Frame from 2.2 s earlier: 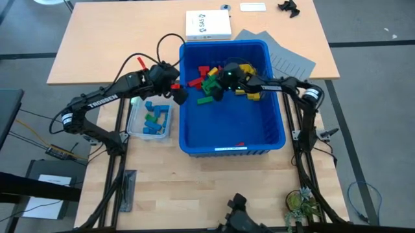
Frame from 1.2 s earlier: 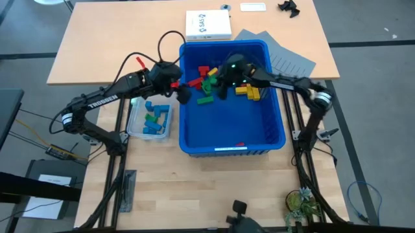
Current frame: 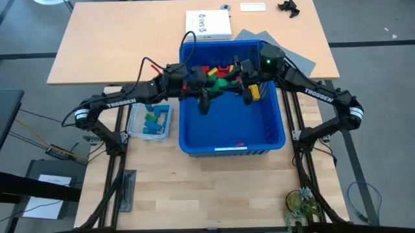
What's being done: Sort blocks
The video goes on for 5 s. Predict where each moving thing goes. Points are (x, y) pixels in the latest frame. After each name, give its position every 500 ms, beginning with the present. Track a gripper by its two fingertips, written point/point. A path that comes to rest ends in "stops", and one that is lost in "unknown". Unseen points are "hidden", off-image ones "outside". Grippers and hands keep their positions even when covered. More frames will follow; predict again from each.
green notched block: (219, 84) (201, 80) (169, 102) (158, 115) (160, 118) stops
long green block: (205, 100) (205, 100) (205, 100) (205, 100) (205, 100) (205, 100) (205, 100) (205, 100) (205, 100) (208, 100) (215, 101)
robot's left gripper: (221, 85)/(223, 93) (203, 80)/(206, 86) (157, 92)/(162, 96) (154, 104)/(160, 109) (169, 89)/(177, 99) (195, 75)/(201, 86) (201, 82)/(208, 91) (206, 86)/(210, 95) (203, 96)/(206, 104) (204, 100)/(205, 105) (213, 96)/(213, 101)
robot's right gripper: (220, 88)/(218, 82) (224, 85)/(223, 70) (225, 79)/(226, 64) (225, 79)/(226, 63) (225, 78)/(226, 64) (225, 79)/(226, 64) (226, 87)/(227, 74) (228, 94)/(230, 82) (231, 101)/(234, 90) (231, 103)/(234, 92) (240, 98)/(242, 84)

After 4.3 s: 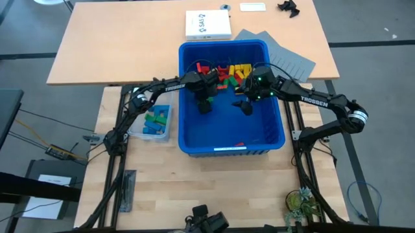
long green block: (206, 100) (212, 101) (219, 101) (220, 113) (220, 113) (220, 108) (220, 100) (221, 95) (221, 94) (220, 94) hidden
robot's left gripper: (202, 99)/(204, 107) (210, 95)/(211, 100) (215, 100)/(215, 106) (217, 113)/(216, 117) (218, 113)/(217, 117) (211, 90)/(213, 101) (211, 82)/(213, 94) (216, 90)/(218, 103) (217, 95)/(218, 99) (208, 92)/(208, 95) (170, 86)/(171, 89)
robot's right gripper: (232, 104)/(234, 92) (235, 100)/(239, 87) (240, 101)/(240, 85) (231, 116)/(228, 105) (223, 115)/(222, 111) (224, 109)/(224, 107) (223, 98)/(223, 96) (223, 95)/(223, 93) (223, 98)/(223, 95) (229, 94)/(230, 85) (236, 93)/(239, 83)

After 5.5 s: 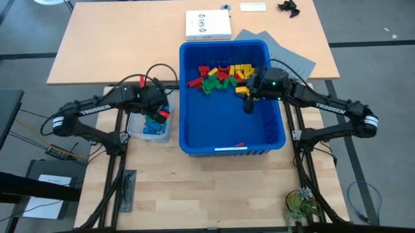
robot's left gripper: (152, 106)/(155, 108) (150, 107)/(155, 110) (151, 106)/(156, 110) (152, 106)/(157, 110) (162, 102)/(167, 106) (166, 100)/(170, 104) (164, 96)/(169, 100) (161, 91)/(167, 94) (164, 86)/(169, 89) (169, 83)/(174, 87) (171, 72)/(175, 77)

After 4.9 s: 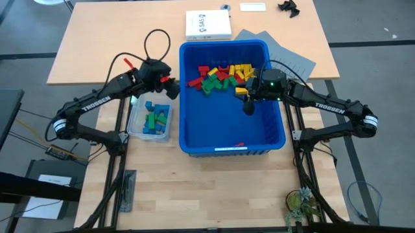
robot's left gripper: (170, 75)/(175, 79) (171, 65)/(176, 69) (175, 57)/(180, 61) (177, 44)/(183, 47) (184, 37)/(189, 40) (213, 50)/(217, 54) (219, 60)/(223, 65) (220, 74)/(226, 81) (215, 83)/(217, 92) (211, 88)/(209, 97) (205, 89)/(204, 98)
robot's right gripper: (233, 95)/(236, 87) (234, 96)/(236, 87) (234, 96)/(236, 88) (234, 96)/(236, 88) (234, 96)/(236, 88) (234, 96)/(236, 88) (234, 96)/(236, 88) (234, 96)/(236, 88) (234, 99)/(237, 91) (234, 102)/(236, 94) (234, 106)/(235, 98)

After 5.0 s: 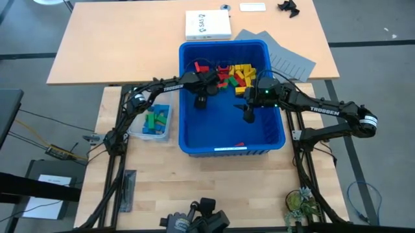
robot's left gripper: (205, 89)/(204, 98) (206, 97)/(206, 99) (212, 94)/(212, 96) (199, 80)/(200, 82) (168, 86)/(170, 88) (154, 107)/(156, 108) (149, 111)/(155, 114) (163, 83)/(171, 89) (201, 68)/(208, 76) (210, 67)/(216, 74) (206, 76)/(210, 83)
robot's right gripper: (234, 106)/(235, 98) (234, 105)/(235, 98) (235, 104)/(237, 96) (236, 102)/(238, 94) (236, 102)/(238, 94) (235, 99)/(237, 92) (235, 100)/(237, 92) (234, 99)/(237, 92) (235, 95)/(239, 88) stops

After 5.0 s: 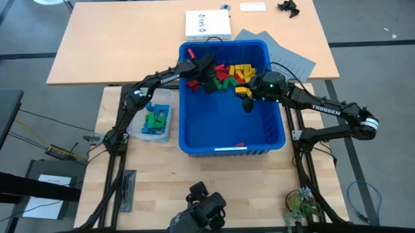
green rectangular block: (211, 85) (213, 87) (213, 93) (213, 99) stops
robot's left gripper: (206, 76)/(210, 83) (204, 87)/(207, 94) (206, 88)/(207, 96) (207, 94)/(205, 100) (207, 95)/(206, 96) (213, 83)/(213, 85) (203, 72)/(203, 74) (187, 80)/(188, 82) (163, 95)/(165, 96) (155, 113)/(156, 115) (159, 102)/(167, 109)

